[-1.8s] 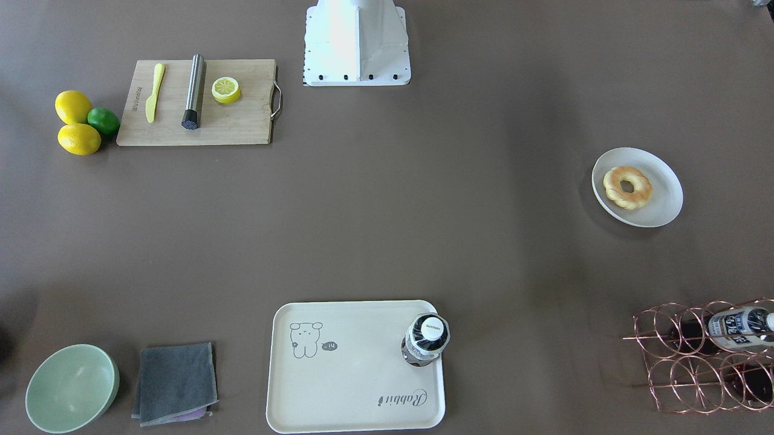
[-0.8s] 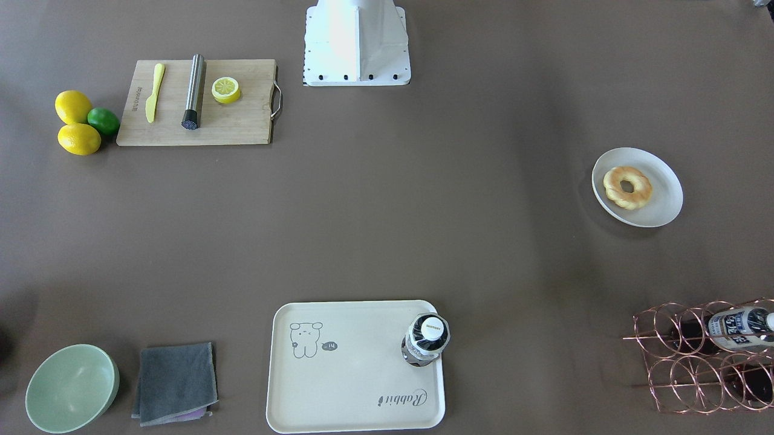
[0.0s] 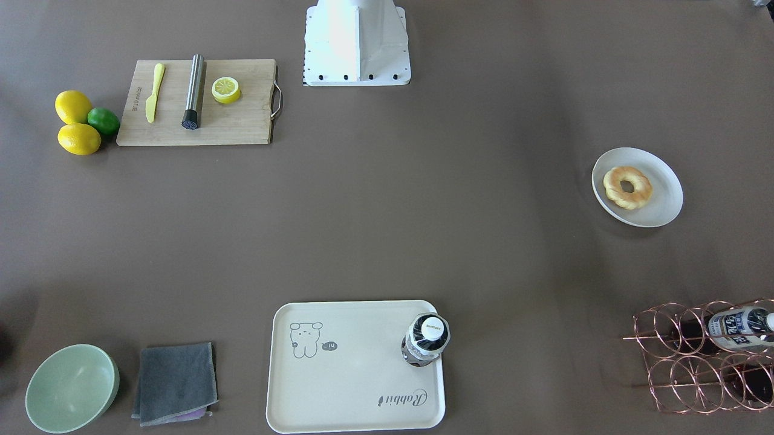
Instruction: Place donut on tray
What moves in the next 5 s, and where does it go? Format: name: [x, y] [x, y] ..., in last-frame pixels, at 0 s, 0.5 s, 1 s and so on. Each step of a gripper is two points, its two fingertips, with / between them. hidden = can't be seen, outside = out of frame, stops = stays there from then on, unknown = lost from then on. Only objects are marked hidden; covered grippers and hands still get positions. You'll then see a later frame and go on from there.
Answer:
glazed donut: [628, 186] [628, 186] [628, 186] [628, 186] [628, 186] [628, 186] [628, 186] [628, 186] [627, 181] [625, 179] [601, 179]
white round plate: [637, 187] [637, 187] [637, 187] [637, 187] [637, 187] [637, 187] [637, 187] [637, 187] [636, 184] [635, 184] [611, 184]
robot's left gripper: outside outside outside outside outside/[761, 175] [727, 202]/[692, 190] [702, 201]/[682, 193] [688, 198]/[672, 191] [680, 195]/[677, 194] [679, 195]/[678, 194] [673, 196]/[672, 196]

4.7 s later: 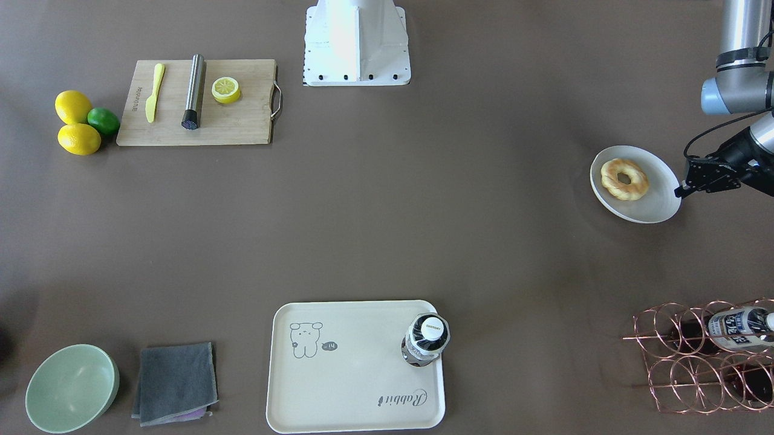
glazed donut: [624, 179] [583, 179] [542, 180] [500, 180] [434, 169] [369, 158] [324, 150] [320, 146] [317, 142] stops
white round plate: [635, 184] [592, 184] [550, 185] [507, 186] [439, 174] [372, 161] [326, 152] [322, 148] [319, 145] stops
robot's left gripper: [678, 195]/[677, 195] [666, 197]/[665, 197] [635, 193]/[634, 193] [552, 194]/[551, 194] [463, 191]/[462, 191] [403, 171]/[402, 171] [377, 155]/[375, 155] [374, 153]/[373, 153] stops
robot's right gripper: outside outside [18, 211]/outside [122, 202]/[86, 202] [228, 177]/[189, 174] [278, 166]/[237, 161] [285, 165]/[252, 162] [272, 159]/[251, 158] [272, 154]/[252, 155] [281, 147]/[265, 148] [276, 148]/[262, 149]

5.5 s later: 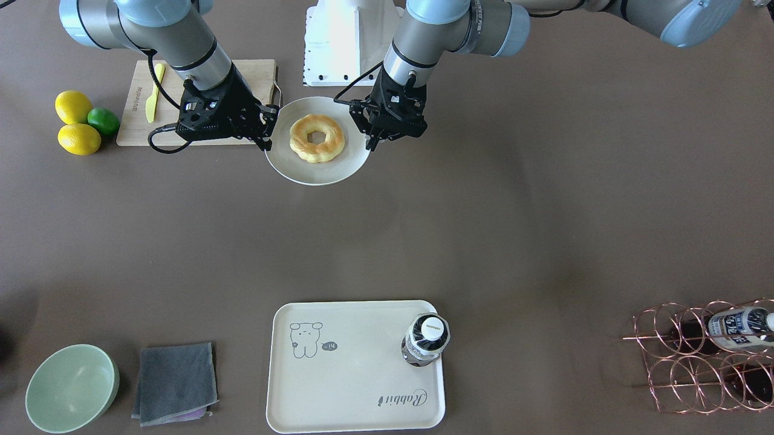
glazed donut: [317, 138] [314, 158] [311, 178] [309, 199] [322, 262] [336, 324] [345, 365] stops
white round plate: [317, 140] [314, 159] [310, 178] [308, 199] [321, 262] [335, 326] [344, 367] stops
robot's left gripper: [371, 148]/[370, 147] [372, 143]/[367, 141] [404, 140]/[365, 126] [484, 148]/[441, 128] [531, 155]/[490, 134] [536, 155]/[494, 134] [536, 156]/[494, 135] [539, 158]/[497, 137] [621, 179]/[577, 156] [766, 196]/[716, 173] outside
robot's right gripper: [269, 149]/[267, 149] [269, 150]/[267, 150] [269, 151]/[267, 151] [257, 185]/[256, 185] [261, 264]/[260, 263] [290, 320]/[289, 319] [310, 326]/[309, 325] [317, 336]/[298, 318] [273, 325]/[235, 302] [132, 280]/[82, 269] outside

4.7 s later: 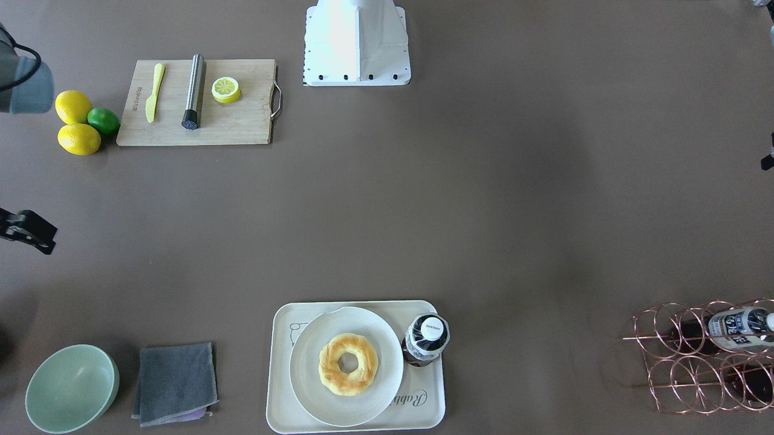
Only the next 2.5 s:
robot's left gripper: outside/[764, 167] outside outside outside stops
robot's right gripper: [53, 252]/outside outside outside stops

